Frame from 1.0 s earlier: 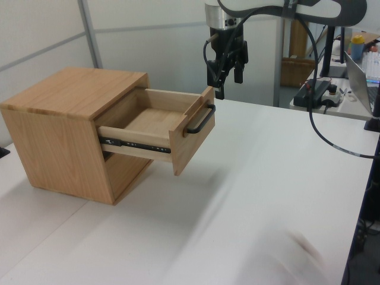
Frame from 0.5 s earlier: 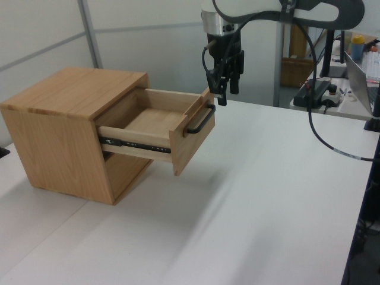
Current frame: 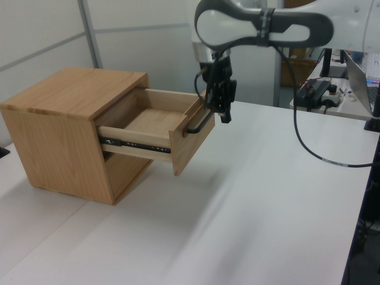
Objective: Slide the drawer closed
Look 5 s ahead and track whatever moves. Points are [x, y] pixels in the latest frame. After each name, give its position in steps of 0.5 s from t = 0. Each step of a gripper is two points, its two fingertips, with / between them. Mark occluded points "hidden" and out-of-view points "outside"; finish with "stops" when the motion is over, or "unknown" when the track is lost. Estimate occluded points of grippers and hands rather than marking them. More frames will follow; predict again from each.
wooden drawer with black handle: [159, 125] [159, 125] [139, 122] [111, 117] [99, 115] stops
gripper: [228, 120]/[225, 122] [207, 131]/[207, 131] [188, 126]/[188, 126] [147, 119]/[147, 119] [134, 119]/[134, 119] [141, 113]/[141, 113] [182, 106]/[182, 106] [220, 95]/[220, 95] [227, 92]/[225, 93] [233, 87]/[222, 97] [237, 83]/[219, 98]

